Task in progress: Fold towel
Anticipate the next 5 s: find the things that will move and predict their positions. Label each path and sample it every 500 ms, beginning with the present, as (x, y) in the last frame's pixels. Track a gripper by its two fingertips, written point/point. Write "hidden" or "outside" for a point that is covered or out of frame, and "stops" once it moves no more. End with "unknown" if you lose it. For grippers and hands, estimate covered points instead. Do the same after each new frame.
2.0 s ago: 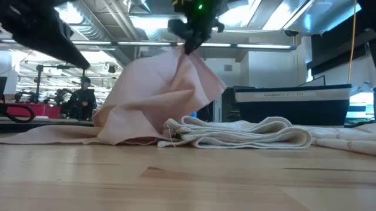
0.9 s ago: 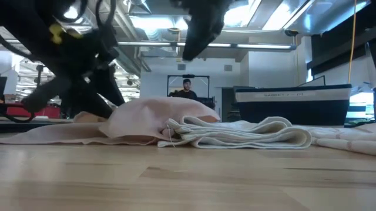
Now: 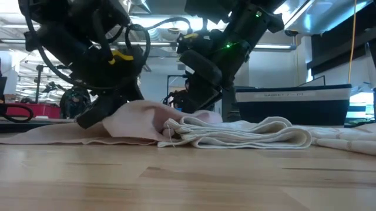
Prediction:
pink towel: (129, 124) (129, 125) (120, 103) (105, 85) (68, 88) (56, 97) (58, 102) (61, 105) stops
robot's left gripper: (146, 109)/(142, 121) (147, 114)/(146, 116) (119, 0)/(119, 0) outside outside outside outside outside outside outside outside
robot's right gripper: (182, 109)/(188, 109) (182, 109)/(188, 109) (180, 84)/(185, 86) (219, 38)/(218, 37) (220, 63)/(218, 58) (172, 89)/(175, 84) (167, 119)/(166, 111) (176, 127)/(170, 114) (183, 109)/(176, 96) (188, 120)/(178, 108) (173, 102)/(173, 101)

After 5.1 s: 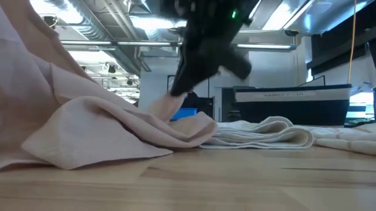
pink towel: (62, 105) (81, 82) (117, 53) (121, 51) (128, 45) (138, 37) (149, 29) (139, 42) (142, 50) (157, 62) (147, 78)
robot's right gripper: (173, 90)/(173, 89) outside outside outside outside outside outside outside outside outside outside

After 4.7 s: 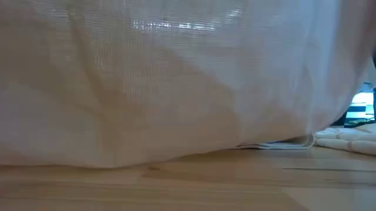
pink towel: (164, 67) (135, 85) (129, 115) (129, 120) (135, 130) (138, 139) (139, 141) (141, 143) (138, 147) (138, 147) (134, 147)
robot's right gripper: outside (239, 6)/(239, 6) (230, 66)/(230, 66) (229, 78)/(229, 78) (229, 93)/(229, 93) (224, 97)/(226, 95) (219, 78)/(218, 81) (284, 136)/(267, 133) (355, 145)/(315, 146) (292, 84)/(274, 95) (265, 124)/(273, 138)

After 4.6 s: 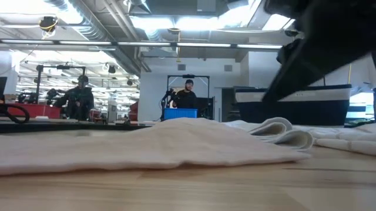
pink towel: (138, 147) (133, 147) (128, 147) (124, 145) (128, 139) (108, 117) (98, 116) (93, 122) (88, 126) (65, 129) (50, 141)
folded cream towel: (238, 134) (233, 134) (229, 135) (225, 135) stops
robot's left gripper: outside (4, 87)/outside (11, 105)/outside (22, 116)/(5, 117) (51, 149)/(41, 155) (56, 149)/(45, 155) outside (10, 164)/outside outside outside outside
robot's right gripper: (273, 84)/(263, 94) (265, 128)/(276, 142) (222, 144)/(240, 158) (216, 145)/(217, 146) (218, 96)/(218, 97) (146, 7)/(146, 8) (135, 17)/(135, 18) outside (97, 8)/(98, 9) outside outside

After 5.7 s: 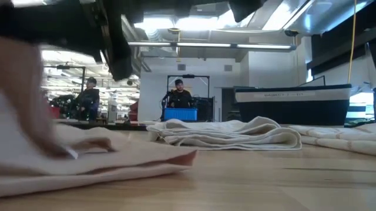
pink towel: (47, 148) (56, 158) (56, 158) (53, 156) (52, 155) (50, 154) (50, 155) (47, 155) (47, 156) (51, 158) (65, 162)
robot's left gripper: outside (18, 52)/(10, 42) (59, 90)/(53, 86) (94, 126)/(86, 125) outside (76, 54)/(67, 43) (59, 155)/(48, 156) outside outside outside outside
robot's right gripper: outside outside/(5, 70) (106, 111)/(126, 111) (117, 162)/(135, 152) (124, 171)/(139, 158) (121, 171)/(136, 158) (121, 172)/(136, 159) (126, 175)/(139, 161) (126, 175)/(139, 161) (122, 172)/(137, 159) (138, 98)/(149, 109)

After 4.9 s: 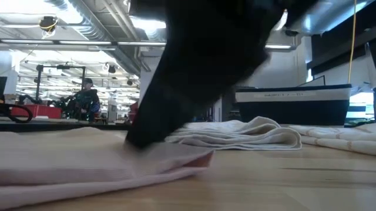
pink towel: (65, 162) (65, 162) (61, 161) (53, 158) (41, 158) (53, 155) (90, 146) (127, 137) (167, 125) (210, 108) (216, 103)
robot's left gripper: outside (84, 66)/(68, 53) (116, 129)/(98, 125) (69, 148)/(64, 147) (35, 128)/(34, 128) (49, 110)/(48, 109) (67, 81)/(67, 81) (72, 77)/(71, 76) (146, 21)/(145, 19) (177, 46)/(177, 46) (169, 65)/(169, 65)
robot's right gripper: (127, 129)/(141, 133) (249, 112)/(231, 104) (261, 149)/(240, 140) (235, 142)/(222, 134) (184, 109)/(190, 117) (132, 127)/(160, 153) (133, 131)/(162, 167) (169, 143)/(170, 145) (281, 57)/(280, 58) (277, 64)/(276, 64) (248, 69)/(248, 69)

